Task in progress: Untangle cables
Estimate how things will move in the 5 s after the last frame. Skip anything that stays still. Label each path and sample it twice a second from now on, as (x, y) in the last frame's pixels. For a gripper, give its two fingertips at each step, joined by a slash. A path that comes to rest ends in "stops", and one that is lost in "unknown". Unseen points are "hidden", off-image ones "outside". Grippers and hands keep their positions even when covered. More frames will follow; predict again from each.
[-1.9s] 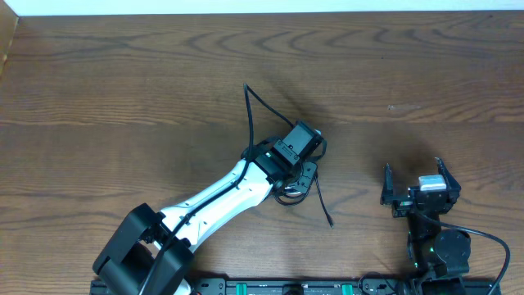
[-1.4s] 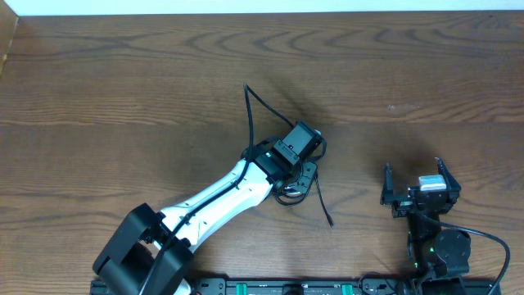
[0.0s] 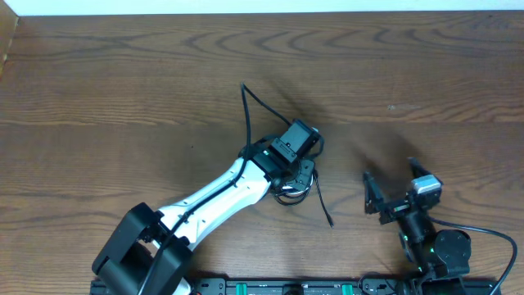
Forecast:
black cable: (296, 179) (296, 179) (296, 179) (299, 176) (291, 172) (271, 174) (269, 176) (276, 174) (284, 171) (289, 176) (295, 181)
white cable: (296, 175) (296, 175) (296, 175) (299, 171) (293, 165) (275, 168) (271, 170) (279, 168) (287, 166) (293, 172) (298, 178)
robot's left gripper: (298, 169)/(300, 170) (274, 160)/(275, 160) (269, 176)/(270, 176) (270, 181)/(271, 181) (276, 155)/(278, 155) (262, 140)/(263, 139) (245, 173)/(247, 173) (258, 157)/(260, 157) (273, 156)/(274, 156) (284, 168)/(285, 168) (284, 173)/(286, 173)
robot's right gripper: (365, 175)/(406, 162) (362, 170)/(399, 162) (343, 141)/(348, 141) (335, 153)/(338, 154) (312, 168)/(314, 169) (287, 187)/(290, 189) (286, 187)/(290, 188) (282, 185)/(292, 188) (299, 184)/(309, 187) (297, 179)/(308, 178) (310, 193)/(325, 193)

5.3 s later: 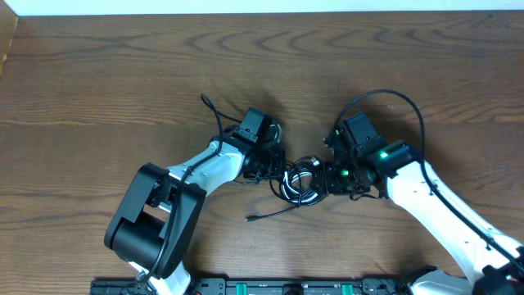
robot's left gripper: (284, 173)/(285, 173) (282, 172)/(290, 172) (282, 172)/(290, 172) (282, 172)/(290, 172) (280, 172)/(293, 172) (284, 172)/(285, 172) (284, 172)/(285, 172) (281, 172)/(282, 172) (284, 174)/(286, 174) (278, 174)/(280, 174) (267, 172)/(269, 172)
robot's right gripper: (309, 183)/(330, 183) (299, 177)/(333, 175) (299, 177)/(333, 175) (299, 177)/(333, 175) (315, 167)/(353, 161) (307, 167)/(323, 165) (295, 194)/(307, 190) (294, 198)/(294, 198) (302, 184)/(302, 184) (310, 169)/(310, 169) (315, 168)/(315, 168)

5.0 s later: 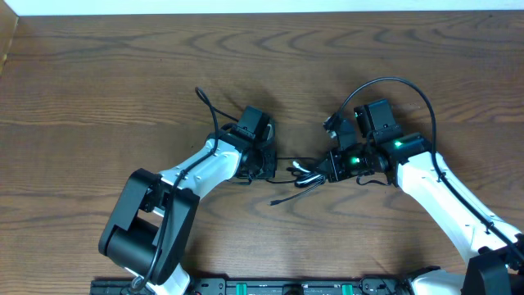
black cable: (305, 176) (301, 179) (300, 184) (294, 187) (288, 191) (287, 190) (286, 183) (287, 175) stops
white cable: (308, 175) (305, 179) (303, 183) (297, 187) (291, 192) (290, 191) (288, 183) (290, 175) stops
robot's right gripper: (315, 168)/(315, 168) (309, 171)/(309, 171) (303, 165)/(311, 162) (304, 182)/(317, 179) (293, 200)/(302, 197) (287, 207)/(295, 205) (290, 205)/(290, 205) (292, 191)/(292, 191) (295, 188)/(295, 188) (294, 172)/(309, 173) (298, 167)/(322, 172)

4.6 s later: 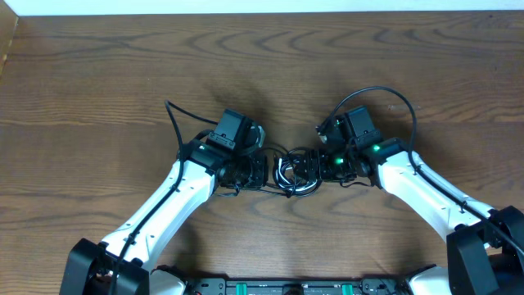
black cable: (292, 174) (290, 176) (290, 171) (291, 166) (289, 161) (299, 151) (300, 150) (299, 151) (300, 152) (303, 152) (310, 152)
white cable: (296, 174) (294, 176) (293, 171) (292, 165) (290, 160) (300, 148) (301, 146) (300, 147) (302, 148) (306, 149) (310, 149)
robot's left gripper: (265, 178)/(267, 178) (263, 178)/(265, 178) (262, 180)/(264, 180) (261, 165)/(263, 165) (260, 166)/(264, 165) (257, 178)/(274, 169) (259, 170)/(279, 161) (267, 162)/(269, 161) (282, 161)/(283, 160) (298, 171)/(299, 170) (292, 167)/(293, 166)
robot's right gripper: (295, 171)/(316, 173) (296, 170)/(318, 175) (305, 175)/(305, 175) (308, 169)/(308, 169) (303, 166)/(303, 166) (314, 157)/(315, 157) stops

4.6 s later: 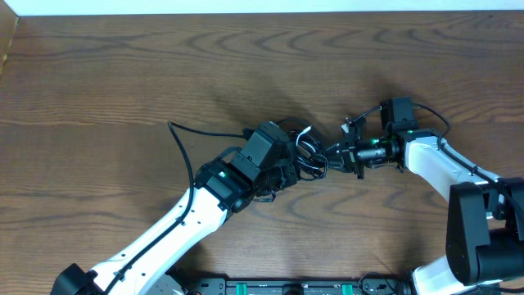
black cable: (304, 152) (311, 152) (318, 151) (320, 154) (315, 163) (319, 168) (320, 165) (325, 166) (326, 173) (327, 177) (324, 182)
white cable: (306, 149) (311, 149) (316, 149) (317, 153) (314, 161) (318, 170) (321, 168) (323, 168) (327, 175) (328, 178) (325, 183)
robot's left gripper: (298, 170)/(299, 170) (292, 168)/(293, 167) (319, 164)/(320, 163) (319, 177)/(326, 174) (290, 202)/(309, 196) (300, 191)/(301, 191) (316, 186)/(317, 185) (328, 187)/(329, 186) (299, 206)/(317, 202) (310, 195)/(325, 192) (303, 187)/(307, 186)
robot's right gripper: (314, 158)/(314, 159) (313, 159)/(313, 159) (317, 156)/(318, 156) (317, 158)/(318, 158) (323, 162)/(323, 162) (329, 173)/(329, 173) (328, 173)/(328, 173) (330, 172)/(330, 172) (337, 179)/(337, 179) (337, 181)/(337, 181) (335, 185)/(335, 185)

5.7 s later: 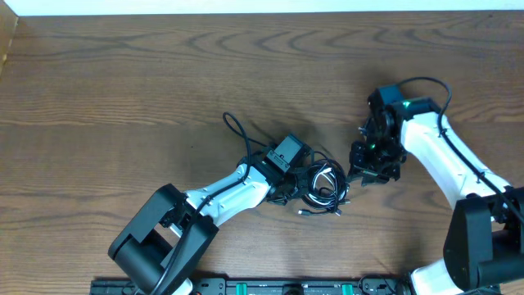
black cable: (324, 185) (323, 185) (322, 185) (320, 185) (318, 185) (317, 181) (317, 173) (317, 167) (320, 165) (323, 164) (325, 163)
white cable: (327, 186) (326, 186) (324, 186) (322, 186) (320, 187) (319, 182) (318, 175) (317, 169) (321, 168) (324, 167) (326, 167)
robot's left gripper: (301, 190)/(303, 190) (300, 188)/(301, 188) (299, 188)/(301, 188) (296, 184)/(297, 183) (299, 186)/(300, 186) (296, 185)/(298, 185) (294, 183)/(295, 182) (292, 181)/(293, 181) stops
robot's right gripper: (349, 178)/(360, 182) (323, 189)/(334, 186) (314, 191)/(327, 184) (311, 187)/(325, 179) (312, 198)/(322, 193) (313, 198)/(313, 198) (311, 183)/(311, 183) (327, 156)/(327, 156) (353, 124)/(353, 124) (357, 117)/(357, 117) (375, 119)/(376, 119)

